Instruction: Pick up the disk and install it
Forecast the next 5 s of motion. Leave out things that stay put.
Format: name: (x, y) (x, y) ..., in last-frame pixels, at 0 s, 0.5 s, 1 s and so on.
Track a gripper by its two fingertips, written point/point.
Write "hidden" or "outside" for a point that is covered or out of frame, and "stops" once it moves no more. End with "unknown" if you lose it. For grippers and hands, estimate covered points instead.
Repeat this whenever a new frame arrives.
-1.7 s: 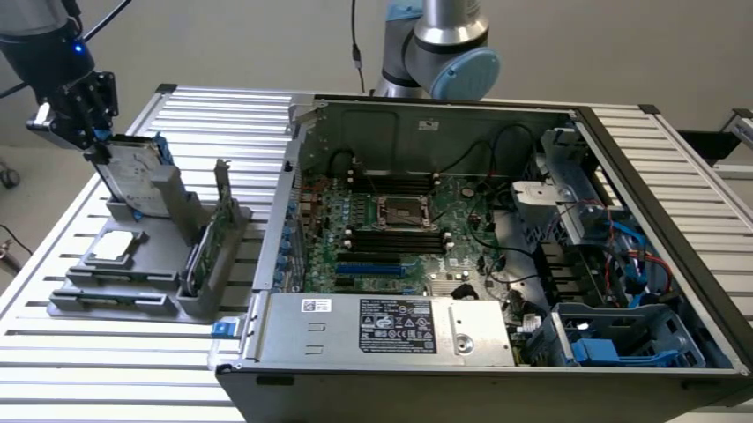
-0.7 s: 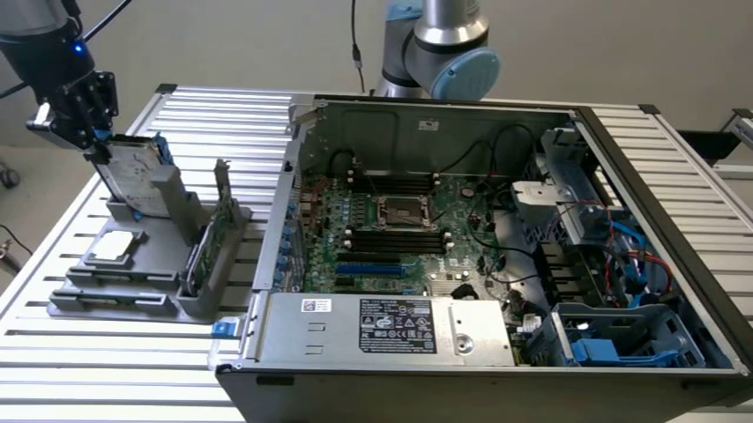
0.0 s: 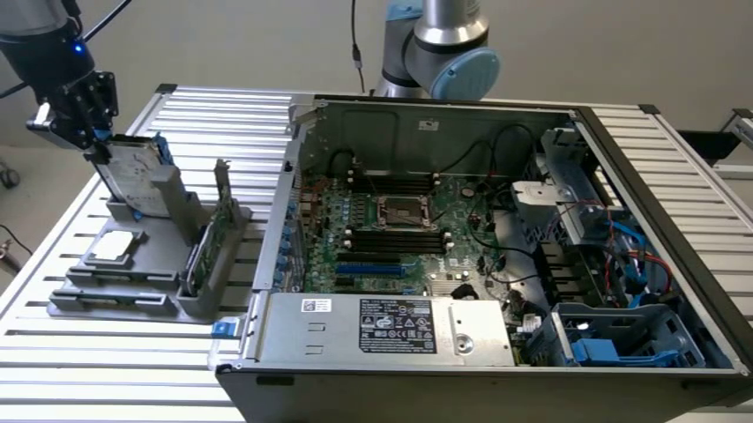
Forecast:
hard disk in blue caddy: (145, 179) (145, 178) (144, 176) (142, 172) (141, 168) (139, 164) (138, 160) (137, 152) (136, 145) (134, 137) (133, 130)
gripper: (113, 154)/(105, 164) (113, 154)/(105, 164) (113, 152)/(104, 162) (113, 149)/(104, 159) (112, 145)/(103, 156) (110, 140)/(101, 151) (108, 134)/(99, 145) (105, 127)/(95, 137) (101, 119)/(91, 129) (98, 110)/(88, 120) (100, 102)/(90, 112)

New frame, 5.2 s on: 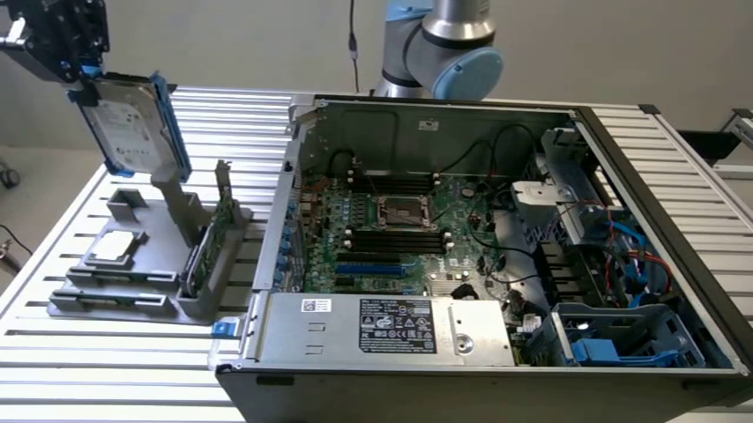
hard disk in blue caddy: (133, 127) (143, 114) (153, 101) (163, 88) (175, 74) (188, 58) (205, 45) (224, 39) (244, 36) (266, 42) (289, 48)
gripper: (103, 98)/(93, 108) (111, 86)/(101, 96) (120, 70)/(110, 80) (130, 54)/(120, 64) (142, 38)/(132, 48) (155, 21)/(145, 30) (169, 4)/(159, 12) outside outside/(203, 1) outside/(226, 6) (256, 3)/(249, 12)

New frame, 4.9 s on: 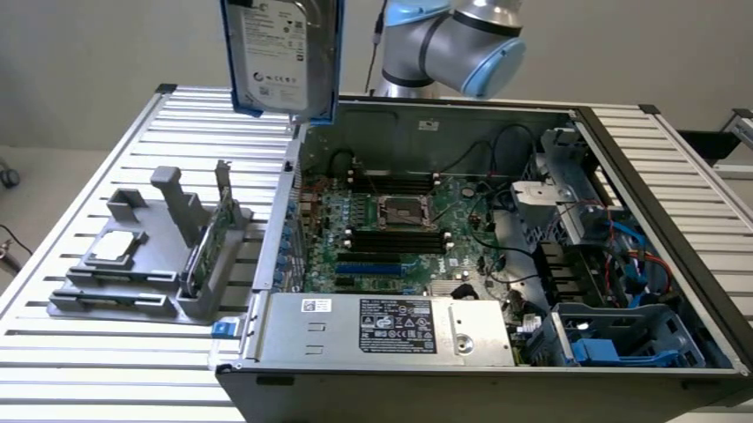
hard disk in blue caddy: (284, 47) (310, 54) (335, 62) (357, 69) (380, 76) (402, 83) (423, 91) (443, 100) (463, 109) (484, 118) (505, 127)
gripper: (251, 2)/(245, 11) (275, 8)/(269, 18) (298, 15)/(293, 25) (321, 23)/(318, 34) (345, 32)/(342, 43) (368, 40)/(366, 51) (388, 49)/(387, 61) (406, 58)/(406, 71) (424, 67)/(425, 81) (443, 77)/(445, 91) (463, 87)/(466, 102)

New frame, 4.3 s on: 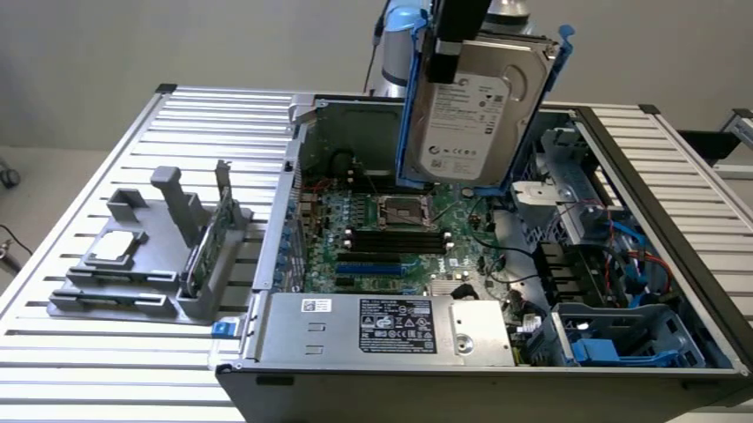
hard disk in blue caddy: (475, 114) (496, 123) (517, 133) (540, 142) (565, 152) (587, 163) (610, 174) (632, 185) (654, 196) (681, 213) (696, 228)
gripper: (435, 73)/(437, 87) (454, 83)/(457, 97) (475, 92)/(479, 108) (496, 102)/(501, 118) (519, 112)/(526, 129) (543, 122)/(551, 140) (568, 132)/(578, 152) (593, 145)/(605, 166) (618, 158)/(632, 180) (646, 171)/(662, 195) (674, 189)/(691, 214)

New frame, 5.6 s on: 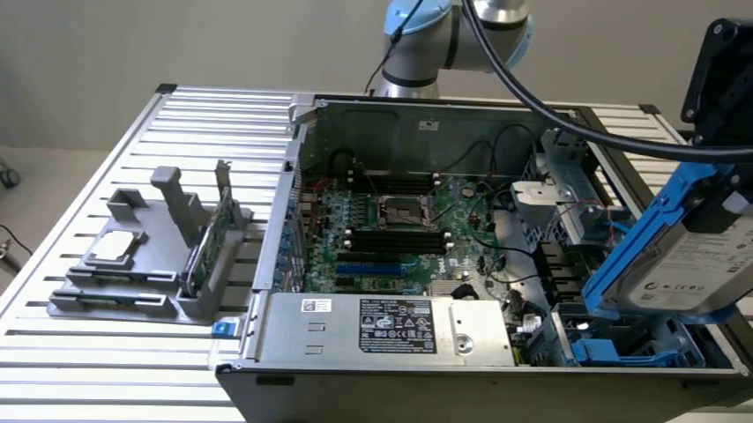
hard disk in blue caddy: (699, 244) (690, 251) (681, 257) (681, 257) (681, 257) (679, 259) (675, 262) (670, 266) (667, 269) (664, 272) (661, 275)
gripper: (681, 207)/(700, 234) (675, 213)/(693, 239) (667, 219)/(686, 246) (667, 219)/(685, 246) (667, 219)/(685, 246) (664, 221)/(683, 248) (662, 223)/(680, 249) (657, 227)/(675, 253) (655, 230)/(672, 256) (653, 233)/(670, 259) (650, 236)/(666, 262)

